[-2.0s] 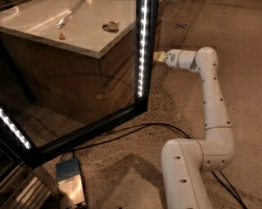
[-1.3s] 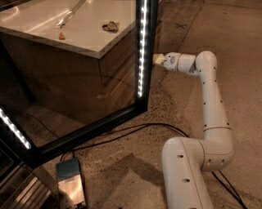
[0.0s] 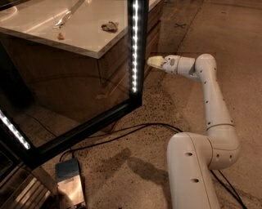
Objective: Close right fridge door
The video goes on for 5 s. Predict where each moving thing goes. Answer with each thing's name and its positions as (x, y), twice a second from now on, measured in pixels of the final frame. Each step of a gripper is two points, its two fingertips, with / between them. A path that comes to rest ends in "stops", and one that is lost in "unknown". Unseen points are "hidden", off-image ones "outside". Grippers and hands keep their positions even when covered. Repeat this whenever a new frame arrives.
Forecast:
steel-framed glass fridge door: (67, 64) (66, 65) (67, 68) (67, 73) (68, 73) (75, 73) (83, 71) (89, 69) (92, 67) (92, 63) (95, 61)
gripper: (147, 61)/(147, 63) (144, 56)/(144, 59) (144, 54)/(144, 56) (142, 54)/(142, 57) (138, 56)/(138, 58) (126, 62)/(126, 64) stops

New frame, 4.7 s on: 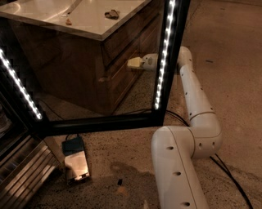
steel-framed glass fridge door: (93, 62) (96, 60) (109, 59) (128, 59) (146, 60) (150, 59) (154, 58) (153, 59) (149, 60) (100, 69) (98, 62)
gripper: (127, 62)/(127, 64) (126, 62)/(126, 65) (126, 62)/(126, 65) (125, 62)/(125, 65) (125, 62)/(125, 65) (136, 63)/(136, 66) (140, 77)/(140, 80) (141, 100)/(141, 102) (139, 109)/(140, 111) (138, 113)/(138, 116) (138, 114)/(138, 117)

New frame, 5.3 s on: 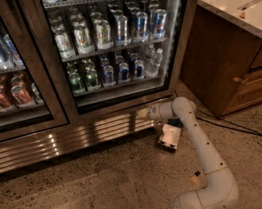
steel-framed glass fridge door: (111, 52) (129, 52) (146, 52) (158, 52) stops
gripper: (137, 113)/(137, 116) (137, 113)/(137, 116) (138, 113)/(138, 116) (138, 112)/(138, 114) (137, 109)/(137, 111) (136, 108)/(136, 111) (136, 107)/(136, 110) (135, 107)/(135, 110) (135, 107)/(135, 110) (135, 106)/(135, 109) (133, 104)/(133, 108)

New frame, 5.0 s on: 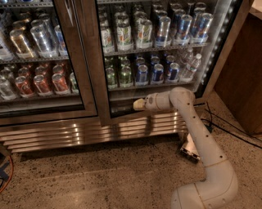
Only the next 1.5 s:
steel-framed glass fridge door: (157, 51) (167, 54) (177, 57) (177, 57)
gripper: (133, 104)/(133, 108) (131, 106)/(131, 109) (129, 107)/(129, 110) (129, 107)/(129, 110)

